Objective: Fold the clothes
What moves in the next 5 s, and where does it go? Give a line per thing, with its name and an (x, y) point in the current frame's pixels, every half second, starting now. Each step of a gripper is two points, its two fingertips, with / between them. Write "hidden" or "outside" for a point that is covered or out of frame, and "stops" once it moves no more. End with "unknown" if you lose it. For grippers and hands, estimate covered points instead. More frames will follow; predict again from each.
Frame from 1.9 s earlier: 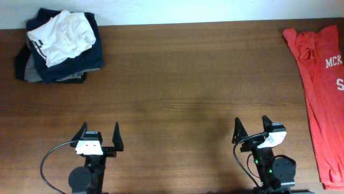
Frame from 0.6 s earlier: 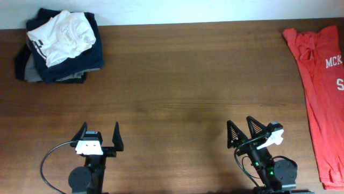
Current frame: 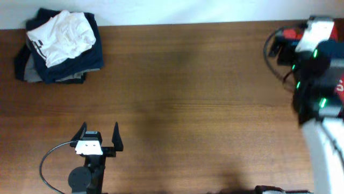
red T-shirt: (326, 97) (326, 97) (326, 97) (326, 97) (317, 94) (262, 83) (172, 99) stops
robot's left gripper: (86, 123)/(115, 123) (86, 123)/(115, 123) (86, 123)/(115, 123) (86, 123)/(115, 123) (86, 123)/(115, 123) (86, 123)/(115, 123) (86, 123)/(115, 123) (73, 110)/(106, 109) (85, 139)/(107, 121) (101, 139)/(105, 136) (100, 140)/(100, 140)
robot's right gripper: (280, 29)/(316, 32) (311, 34)/(340, 37) (296, 56)/(316, 62) (300, 57)/(316, 62) (308, 58)/(308, 58) (188, 39)/(188, 39) (178, 60)/(203, 53) (194, 61)/(221, 56) (199, 65)/(226, 60) (207, 65)/(236, 60) (231, 78)/(250, 82)

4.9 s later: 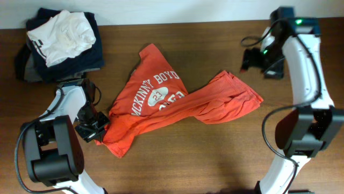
red T-shirt: (171, 100) (171, 100) (171, 100) (171, 100) (168, 88) (170, 72) (194, 73) (192, 78) (192, 78) (191, 79) (187, 84)
robot's left gripper: (101, 141)/(101, 141) (100, 140)/(100, 140) (100, 140)/(100, 140) (100, 140)/(100, 140) (80, 107)/(80, 107) outside (109, 18)/(123, 13) (88, 56)/(119, 48) (132, 148)/(153, 137) (130, 133)/(146, 123) (127, 145)/(127, 145)
robot's right gripper: (244, 70)/(268, 76) (228, 83)/(243, 84) (228, 87)/(242, 88) (232, 92)/(238, 93) (260, 39)/(261, 39) outside (286, 15)/(311, 29) (295, 29)/(327, 43) (283, 52)/(314, 63) stops

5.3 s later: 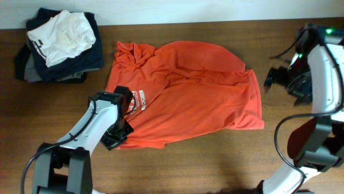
red T-shirt: (177, 93) (177, 93) (174, 97) (173, 99) (173, 99) (175, 94) (177, 89) (177, 87) stops
robot's left gripper: (116, 145)/(116, 145) (116, 144)/(116, 144) (111, 140)/(117, 137) (105, 170)/(129, 157) (115, 166)/(125, 156) (109, 155)/(109, 155) (102, 110)/(102, 110) (107, 77)/(117, 69) (125, 71)/(146, 63) (129, 62)/(144, 55) (129, 42)/(129, 42)
robot's right gripper: (267, 93)/(295, 104) (250, 125)/(259, 130) (265, 112)/(266, 112) (269, 112)/(269, 112) (269, 113)/(269, 114) (282, 113)/(282, 113) (265, 99)/(266, 99) (252, 79)/(273, 87) (257, 58)/(281, 68) stops

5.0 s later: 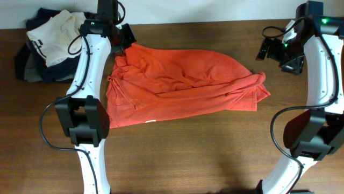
red T-shirt: (176, 86) (174, 84) (170, 84) (171, 82) (176, 92) (178, 95) (183, 96) (188, 96) (195, 96) (203, 96) (188, 96)
robot's left gripper: (130, 42)/(130, 42) (111, 31)/(111, 31) (105, 36)/(105, 36) (105, 36)/(105, 36) (112, 81)/(112, 81) (108, 95)/(120, 90) (121, 92)/(121, 92) (88, 75)/(108, 68) (95, 72)/(120, 65) stops
robot's right gripper: (257, 59)/(281, 69) (223, 55)/(245, 61) (219, 67)/(234, 68) (239, 39)/(239, 39) (264, 67)/(264, 67) (253, 72)/(264, 76) (239, 89)/(239, 90) (269, 74)/(294, 83) (257, 93)/(273, 101) (274, 82)/(274, 82) (199, 83)/(218, 83)

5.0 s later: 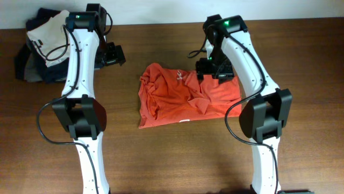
red T-shirt: (187, 96) (187, 96) (187, 96) (187, 96) (187, 96) (180, 94) (155, 84) (170, 85) (174, 85) stops
robot's left gripper: (95, 71)/(120, 64) (95, 71)/(120, 64) (100, 71)/(125, 64) (101, 71)/(126, 64) (118, 78)/(139, 72) (153, 90)/(163, 87) (130, 68)/(131, 67) (167, 77)/(192, 80) (147, 69)/(168, 67) (157, 73)/(157, 73) (185, 89)/(185, 89)
robot's right gripper: (200, 83)/(219, 83) (196, 106)/(198, 106) (199, 79)/(219, 81) (193, 104)/(193, 104) (238, 65)/(263, 70) (254, 66)/(279, 75) (253, 68)/(277, 76) (243, 68)/(267, 75) stops

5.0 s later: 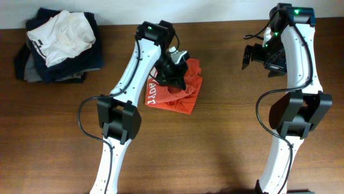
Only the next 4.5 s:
red T-shirt: (174, 86) (174, 86) (164, 89) (163, 89) (170, 92) (178, 94) (183, 92) (195, 93) (202, 94) (202, 94)
robot's left gripper: (185, 89)/(185, 89) (147, 75)/(164, 75) (129, 94)/(146, 93) (100, 89)/(123, 82) (100, 90)/(123, 82) (100, 90)/(124, 82) (100, 90)/(124, 82) (100, 90)/(124, 82) (134, 88)/(155, 80) (138, 85)/(167, 84)
robot's right gripper: (243, 69)/(268, 76) (220, 63)/(242, 70) (188, 66)/(211, 68) (164, 93)/(178, 93) (201, 101)/(201, 101) (199, 81)/(212, 82) (217, 74)/(217, 74) (186, 87)/(186, 87) (230, 55)/(255, 59) (259, 54)/(285, 62)

